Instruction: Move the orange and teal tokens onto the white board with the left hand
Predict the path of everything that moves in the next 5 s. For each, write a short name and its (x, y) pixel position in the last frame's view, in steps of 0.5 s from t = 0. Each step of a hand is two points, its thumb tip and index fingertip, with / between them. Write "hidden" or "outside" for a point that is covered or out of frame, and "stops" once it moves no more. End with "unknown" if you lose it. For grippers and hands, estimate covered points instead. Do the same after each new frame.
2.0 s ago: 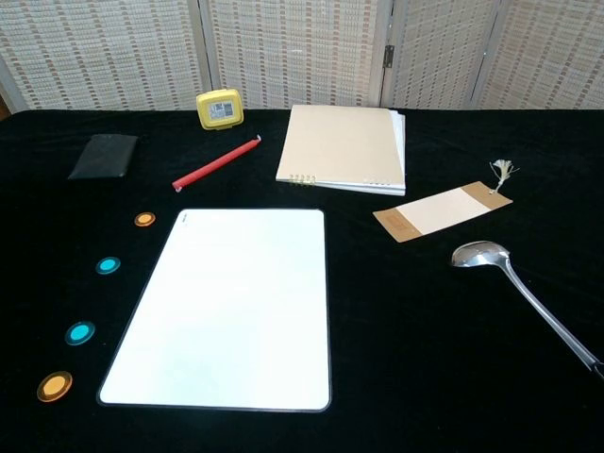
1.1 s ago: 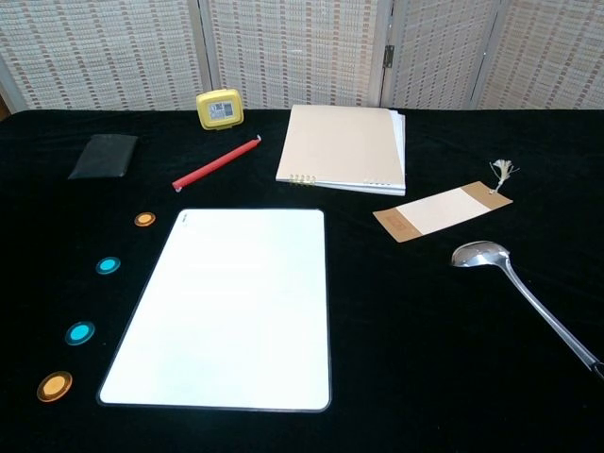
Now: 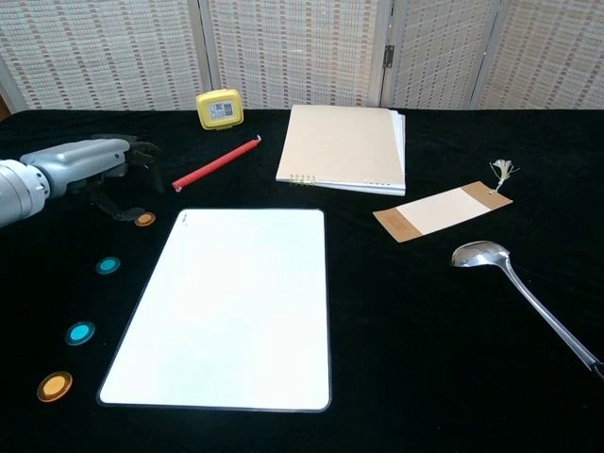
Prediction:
orange round token: (144, 219) (144, 219) (144, 219) (144, 219) (150, 209) (180, 226) (207, 246) stops
left robot hand: (142, 210)/(160, 191) (144, 225)/(160, 208) (144, 228)/(158, 211) (142, 228)/(153, 213) (147, 219)/(159, 202) (176, 239)/(192, 221) (178, 247)/(204, 216) (104, 280)/(134, 251) (50, 371)/(86, 337) (55, 400)/(91, 366) (53, 407)/(87, 372)

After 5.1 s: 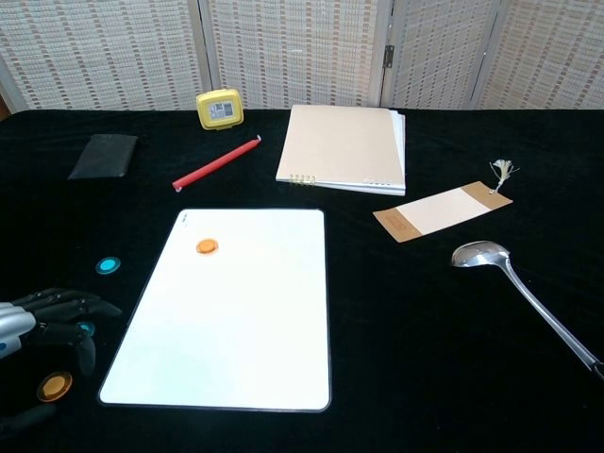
orange round token: (55, 386) (55, 386) (55, 378) (64, 351) (130, 256) (175, 234) (187, 239) (189, 244) stops
left robot hand: (53, 408)/(87, 373) (51, 406)/(82, 371) (49, 398)/(77, 366) (60, 369)/(82, 342) (129, 271)/(147, 249) (176, 245)/(190, 228) (184, 246)/(197, 231) (176, 243)/(193, 224) (136, 246)/(157, 221) (94, 271)/(111, 251) (99, 274)/(113, 256)

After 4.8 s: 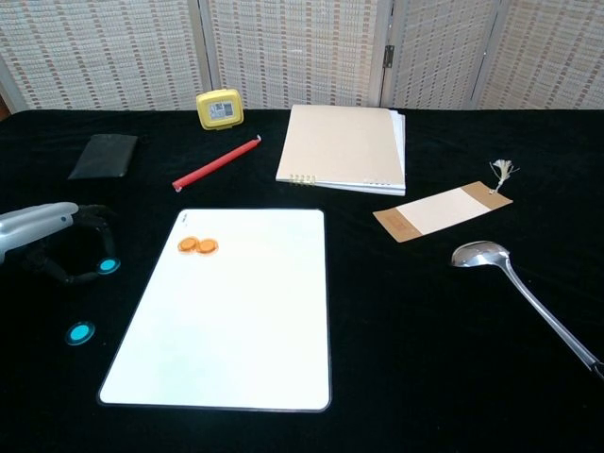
teal round token: (108, 265) (113, 265) (139, 250) (174, 261) (176, 275) stops
teal round token: (79, 332) (79, 332) (79, 332) (79, 332) (79, 332) (79, 332) (79, 332) (79, 332) (79, 333) (88, 325) (130, 281)
left robot hand: (96, 275)/(111, 256) (104, 274)/(116, 256) (130, 260)/(144, 243) (164, 272)/(178, 251) (164, 281)/(188, 252) (116, 273)/(142, 245) (77, 318)/(107, 287) (74, 340)/(102, 309) (72, 347)/(98, 318) (81, 339)/(100, 315) (125, 294)/(142, 271)

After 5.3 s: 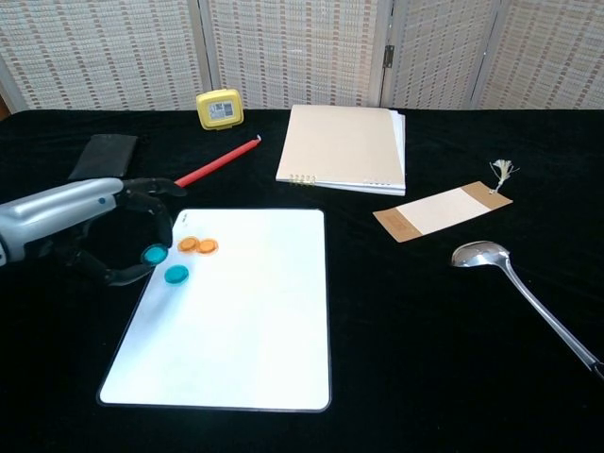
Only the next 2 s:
teal round token: (155, 255) (210, 256) (210, 272) stops
left robot hand: (151, 267)/(167, 245) (205, 268)/(222, 248) (204, 282)/(221, 263) (197, 271)/(229, 228) (59, 167)/(80, 111)

